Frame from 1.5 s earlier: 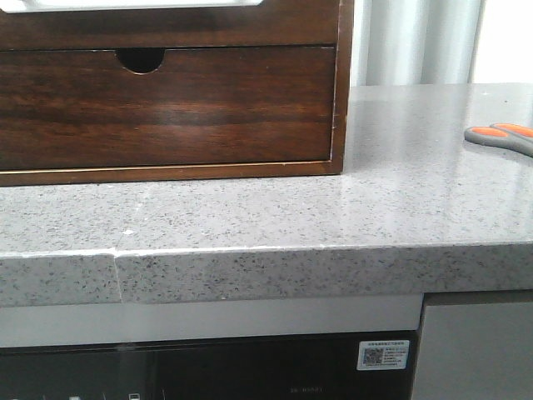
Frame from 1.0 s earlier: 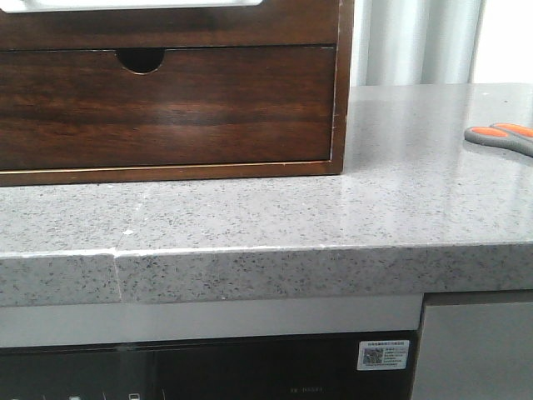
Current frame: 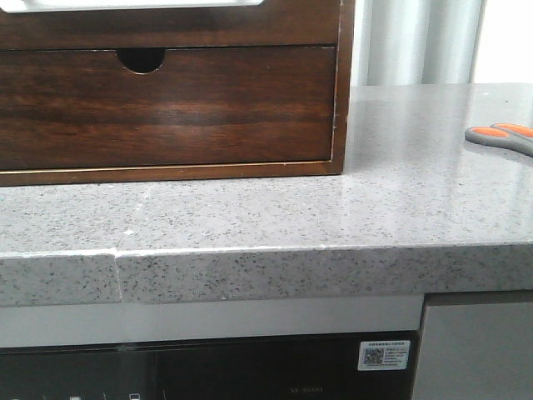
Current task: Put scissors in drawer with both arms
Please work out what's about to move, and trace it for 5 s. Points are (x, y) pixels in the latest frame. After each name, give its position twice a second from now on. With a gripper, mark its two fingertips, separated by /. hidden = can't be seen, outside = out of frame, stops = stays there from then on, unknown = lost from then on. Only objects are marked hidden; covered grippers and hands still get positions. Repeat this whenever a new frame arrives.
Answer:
left gripper: outside outside outside outside outside outside outside outside outside (23, 0)/(23, 0) (72, 5)/(70, 0)

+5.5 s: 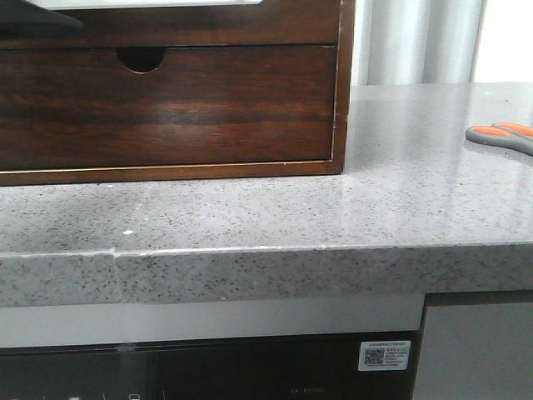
wooden drawer with white handle: (150, 13) (150, 13) (150, 13) (150, 13) (150, 16) (150, 19) (151, 21) stops
left gripper: (82, 26)/(80, 0) (76, 32)/(73, 0) (69, 3)/(67, 0) (64, 3)/(63, 0) (42, 5)/(41, 0) outside outside outside outside outside outside

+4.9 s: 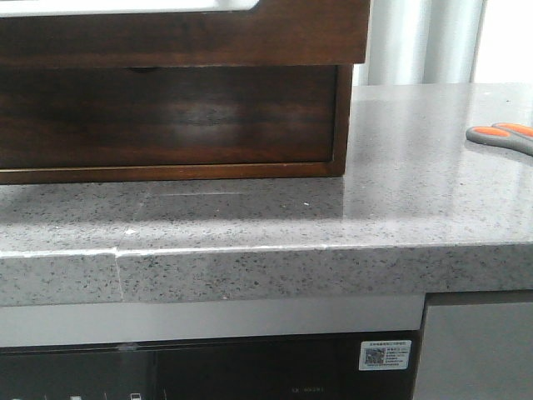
right gripper: outside outside (530, 107)/(531, 100) (530, 160)/(531, 148) (527, 162)/(531, 150) (526, 163)/(531, 153) (531, 162)/(531, 155) outside outside outside outside

